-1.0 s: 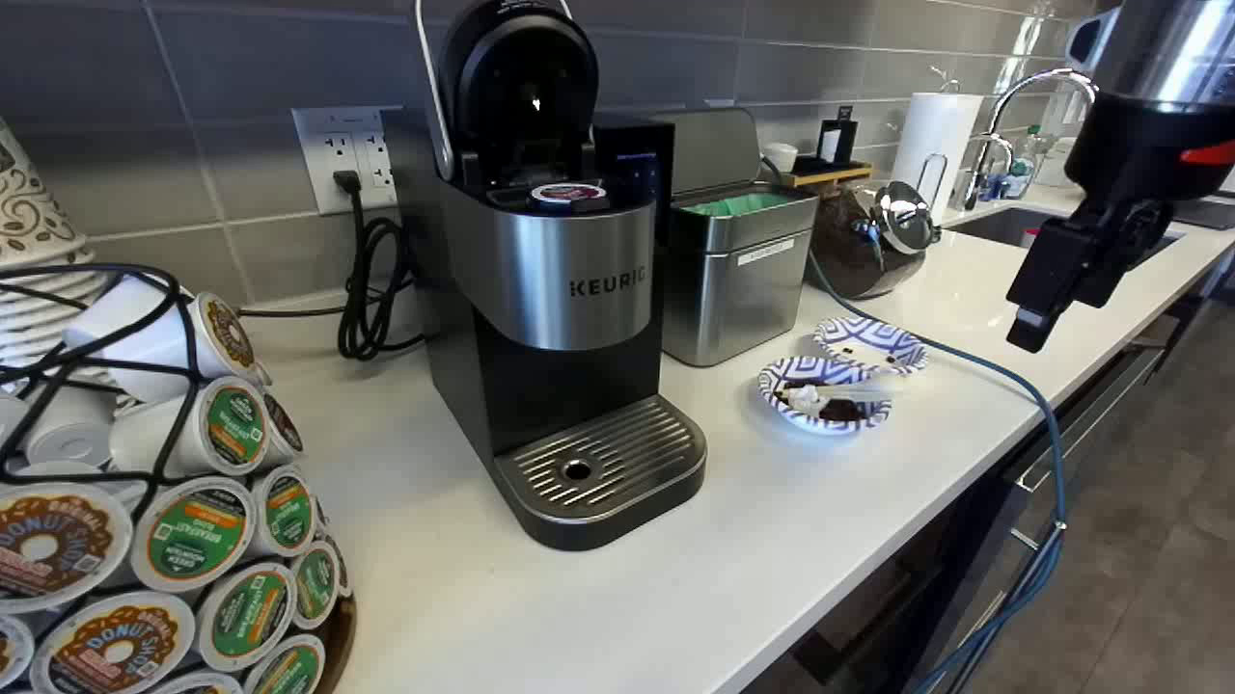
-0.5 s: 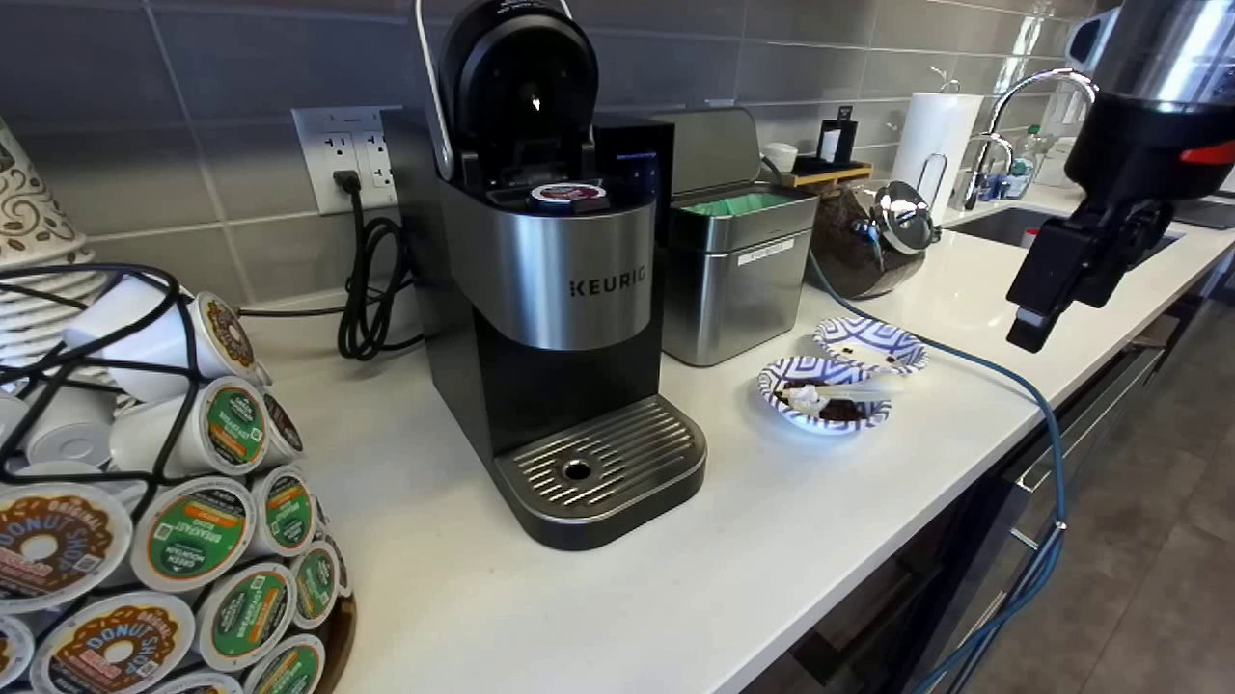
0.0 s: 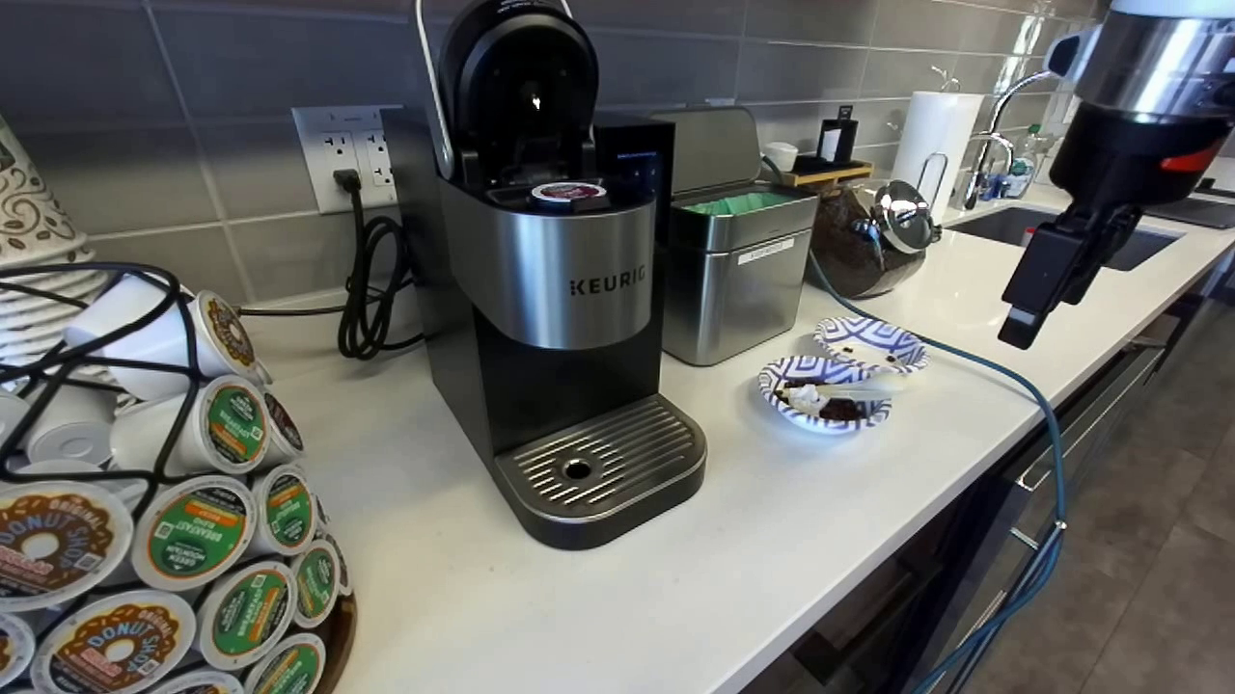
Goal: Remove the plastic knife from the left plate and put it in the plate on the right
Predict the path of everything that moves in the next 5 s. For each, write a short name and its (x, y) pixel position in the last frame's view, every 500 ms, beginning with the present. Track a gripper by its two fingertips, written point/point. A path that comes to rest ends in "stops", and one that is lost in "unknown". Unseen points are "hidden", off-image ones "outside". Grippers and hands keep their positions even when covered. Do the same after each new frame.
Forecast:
white plastic knife: (847, 393) (847, 393) (847, 393) (847, 393) (847, 393) (851, 395) (851, 395) (853, 405) (853, 410) (847, 402) (852, 358)
gripper: (1060, 299)/(1014, 341) (1018, 327)/(969, 356) (989, 327)/(938, 351) (866, 348)/(822, 352) (846, 390)/(806, 397) (849, 379)/(810, 385) (838, 378)/(800, 383) (837, 393)/(804, 398) (839, 416)/(816, 421) (828, 407)/(824, 408) (828, 362)/(824, 362)

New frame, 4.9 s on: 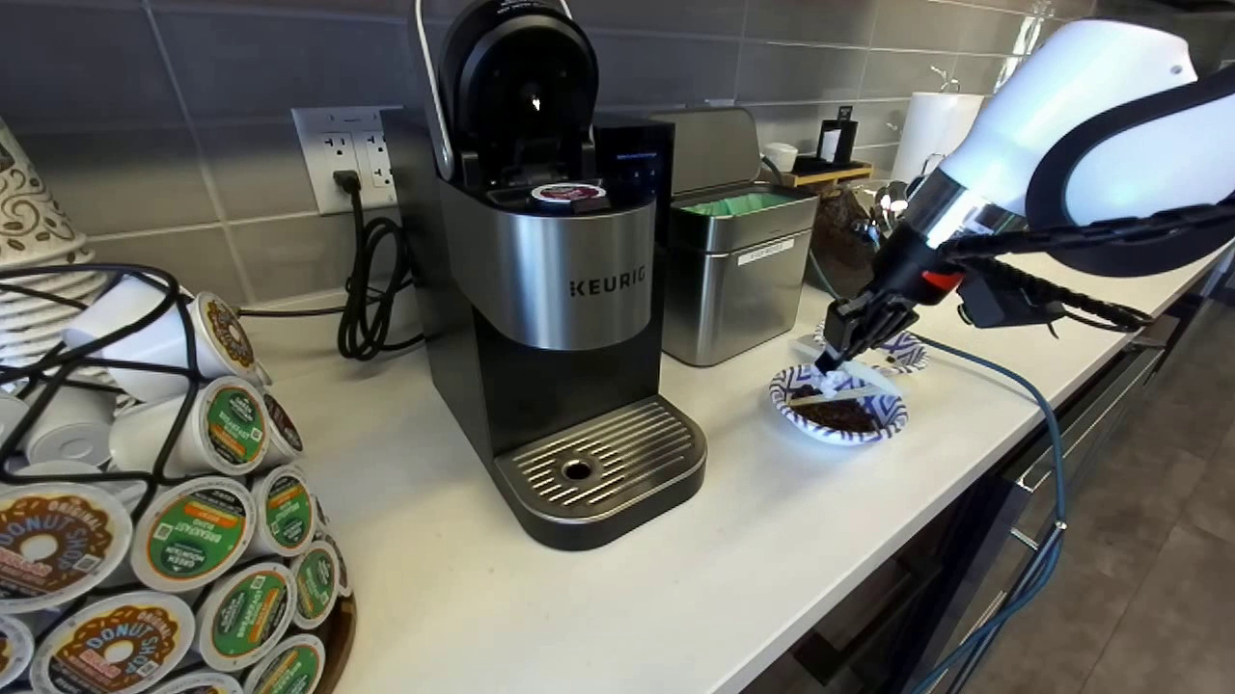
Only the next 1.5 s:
white plastic knife: (847, 366) (885, 305) (906, 309) (895, 329)
gripper: (827, 370)/(822, 371) (869, 308)/(865, 308) (896, 312)/(891, 312) (898, 330)/(881, 330)

